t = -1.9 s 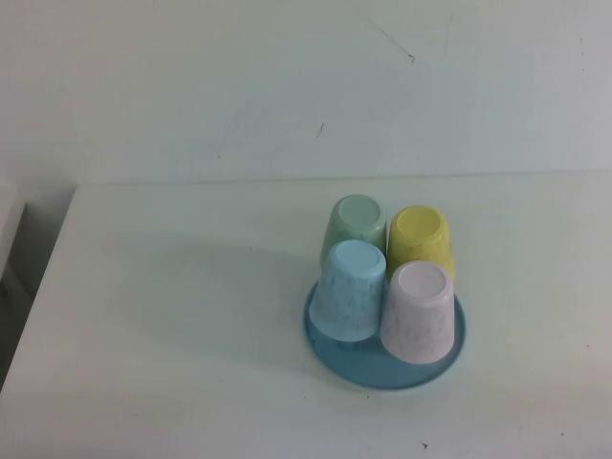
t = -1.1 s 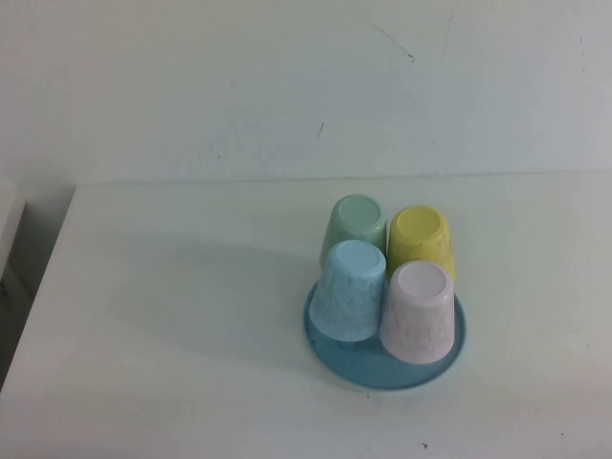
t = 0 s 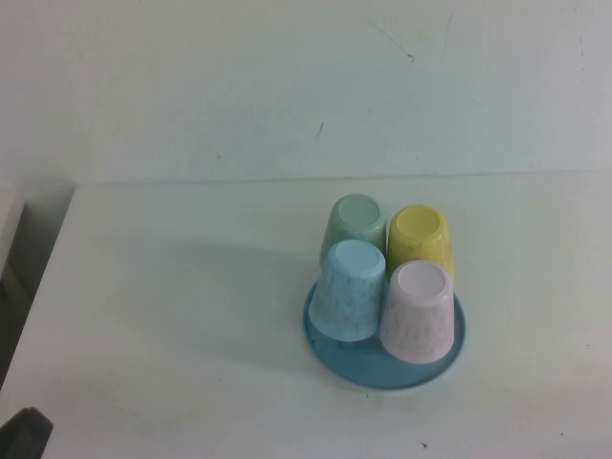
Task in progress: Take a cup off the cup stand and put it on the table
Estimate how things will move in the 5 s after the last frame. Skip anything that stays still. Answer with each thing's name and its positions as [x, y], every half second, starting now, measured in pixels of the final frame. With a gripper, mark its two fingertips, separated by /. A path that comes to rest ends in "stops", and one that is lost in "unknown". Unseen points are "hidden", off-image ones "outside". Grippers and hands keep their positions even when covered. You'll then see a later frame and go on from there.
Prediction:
light blue cup: [348, 291] [348, 291] [348, 291] [348, 291] [348, 291] [348, 291] [350, 285] [367, 204] [378, 175] [345, 225] [337, 245]
robot's left gripper: [42, 420]/[42, 420] [137, 292]/[137, 292] [272, 250]/[280, 261] [349, 242]/[395, 292] [334, 224]/[384, 265] [332, 242]/[382, 279] [341, 264]/[379, 292] [341, 146]/[386, 181] [348, 149]/[403, 178] [280, 253]/[315, 210] [304, 252]/[321, 199]

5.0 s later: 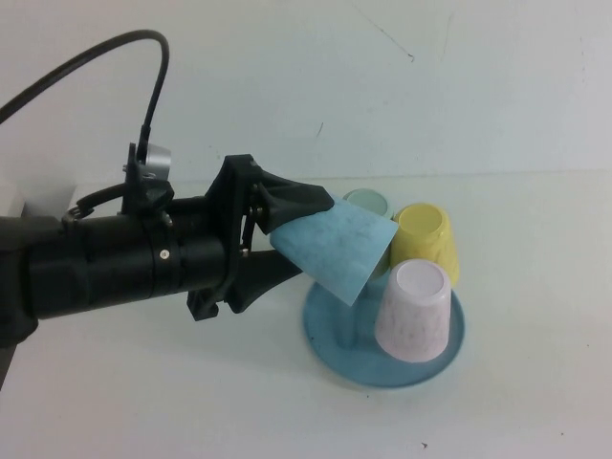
light blue cup: [337, 245] [332, 241] [328, 238] [323, 235] [318, 230] [315, 224] [312, 220] [307, 220] [309, 209] [492, 215] [582, 236]
robot's left gripper: [304, 252]/[321, 199] [305, 253]/[320, 197] [301, 251]/[317, 195] [301, 251]/[316, 195] [289, 242]/[307, 189] [288, 235]/[309, 187] [290, 234]/[311, 187] [297, 250]/[327, 197] [242, 207]/[262, 151] [170, 193]/[186, 162] [189, 208]/[190, 208]
robot's right gripper: outside [493, 334]/[501, 307] [370, 293]/[371, 270] [339, 273]/[340, 252] [306, 263]/[308, 259] [306, 263]/[307, 260] [306, 263]/[307, 260] [303, 264]/[304, 261] [302, 246]/[304, 243] [464, 298]/[464, 293] outside

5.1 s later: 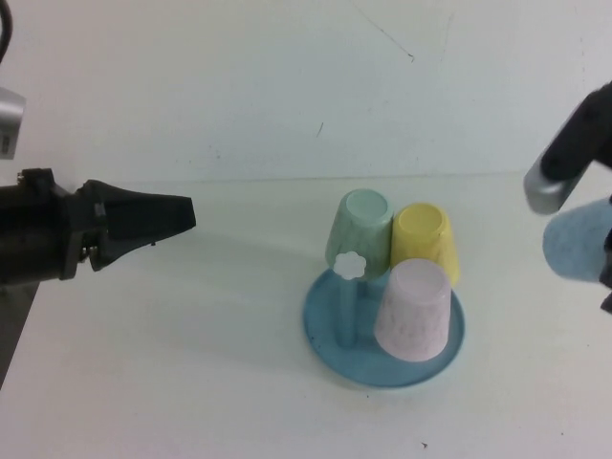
light blue cup: [593, 241] [583, 294] [574, 346] [572, 342] stops
robot's left gripper: [191, 213]/[191, 213] [190, 229]/[190, 229] [188, 228]/[188, 228] [187, 230]/[187, 230] [161, 217]/[161, 217] [10, 196]/[10, 196] outside outside outside stops
robot's right gripper: outside [600, 359]/[601, 356] [595, 377]/[596, 373] [570, 357]/[580, 331] [610, 284]/outside outside outside outside outside outside outside

